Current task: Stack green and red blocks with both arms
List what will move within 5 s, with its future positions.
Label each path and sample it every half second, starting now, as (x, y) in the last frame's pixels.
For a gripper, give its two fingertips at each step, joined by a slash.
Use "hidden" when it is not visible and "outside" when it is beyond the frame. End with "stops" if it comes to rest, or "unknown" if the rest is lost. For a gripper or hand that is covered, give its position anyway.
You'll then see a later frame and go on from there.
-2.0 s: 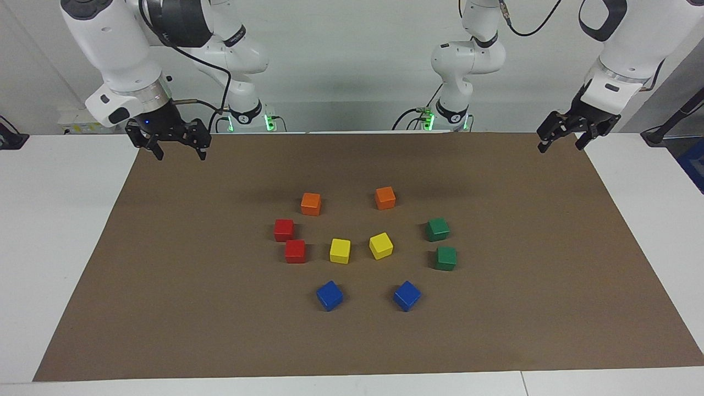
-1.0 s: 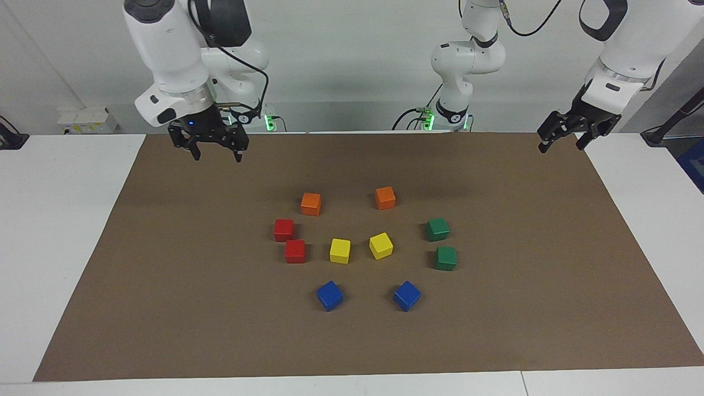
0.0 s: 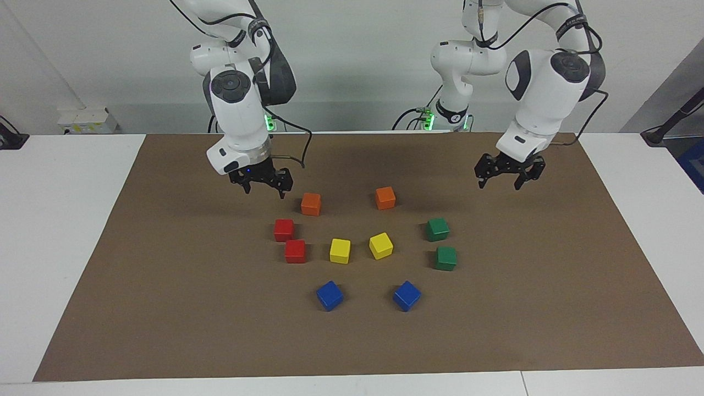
red block: (284, 230) (284, 230) (284, 230) (284, 230) (284, 230) (284, 230) (284, 230) (275, 231) (215, 238) (203, 243) (205, 244)
green block: (437, 229) (437, 229) (437, 229) (437, 229) (437, 229) (437, 229) (437, 229) (437, 229) (438, 230) (486, 215) (539, 202)
robot's left gripper: (481, 187)/(514, 188) (468, 191)/(501, 194) (458, 200)/(489, 202) (452, 209)/(483, 210) (433, 222)/(463, 221) (419, 232)/(447, 229) (421, 234)/(450, 231) (422, 235)/(448, 232) (427, 235)/(443, 233) (467, 224)/(484, 221) (538, 202)/(556, 201)
robot's right gripper: (250, 192)/(282, 197) (254, 205)/(285, 209) (258, 213)/(288, 218) (260, 218)/(290, 223) (268, 223)/(298, 227) (269, 225)/(298, 229) (270, 228)/(299, 231) (270, 231)/(287, 232) (203, 237)/(221, 237) (195, 244)/(213, 243) (196, 245)/(214, 243)

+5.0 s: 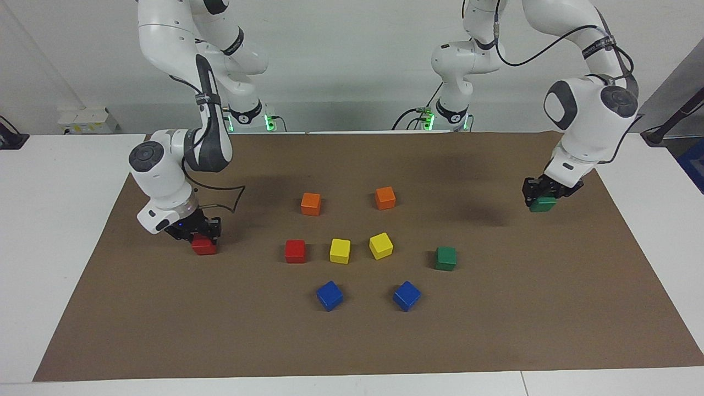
green block: (541, 201) (560, 199) (537, 209) (531, 208) (529, 207) (527, 207) (526, 206) (526, 206) hidden (526, 206) (526, 206)
robot's left gripper: (540, 201)/(557, 201) (540, 207)/(557, 208) (528, 212)/(544, 212) (521, 212)/(537, 211) (519, 211)/(535, 211) (517, 209)/(535, 209) (535, 204)/(565, 205) (500, 222)/(534, 226) (452, 246)/(485, 253) (443, 253)/(476, 260) (432, 253)/(463, 261)
robot's right gripper: (196, 245)/(214, 244) (194, 246)/(216, 244) (186, 235)/(218, 233) (201, 199)/(239, 199) (251, 219)/(288, 221) (267, 243)/(301, 245) (271, 247)/(304, 248) (273, 247)/(305, 248) (275, 247)/(307, 248) stops

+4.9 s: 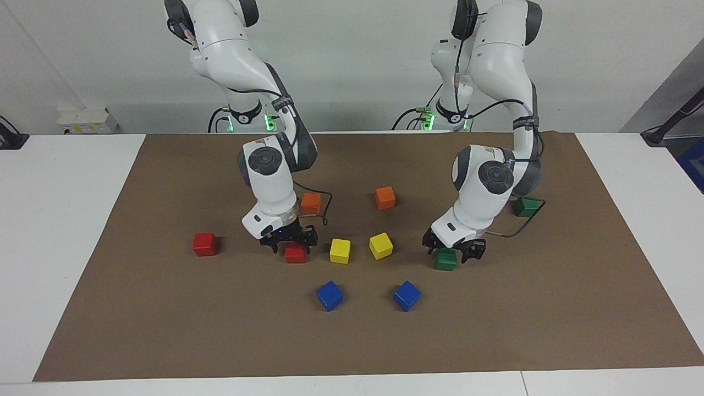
red block: (295, 251) (287, 250) (231, 232) (193, 223) (190, 232) (194, 238) stops
green block: (445, 259) (445, 259) (445, 259) (457, 255) (501, 229) (551, 189) (546, 197) (542, 201) stops
robot's left gripper: (432, 253)/(463, 261) (430, 255)/(460, 262) (432, 257)/(456, 263) (441, 258)/(459, 261) (512, 213)/(531, 213) (542, 190)/(559, 189) (534, 199)/(550, 199) (533, 202)/(549, 202) stops
robot's right gripper: (277, 252)/(308, 252) (279, 251)/(296, 251) (226, 219)/(247, 217) (184, 227)/(205, 225) (182, 236)/(202, 234) (186, 241)/(206, 239) stops

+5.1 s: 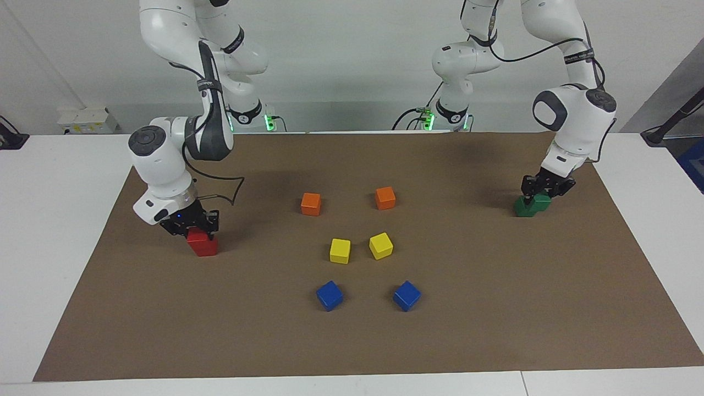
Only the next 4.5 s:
robot's left gripper: (529, 203)/(545, 203) (525, 201)/(551, 201) (532, 196)/(561, 196) (554, 181)/(586, 182) (570, 168)/(599, 163) (568, 164)/(601, 159) (554, 157)/(588, 154) (550, 159)/(585, 156) stops
robot's right gripper: (191, 240)/(210, 239) (184, 239)/(216, 236) (180, 228)/(214, 225) (172, 191)/(208, 188) (167, 151)/(206, 149) (166, 159)/(205, 156) (165, 160)/(204, 157) (154, 161)/(195, 159) stops

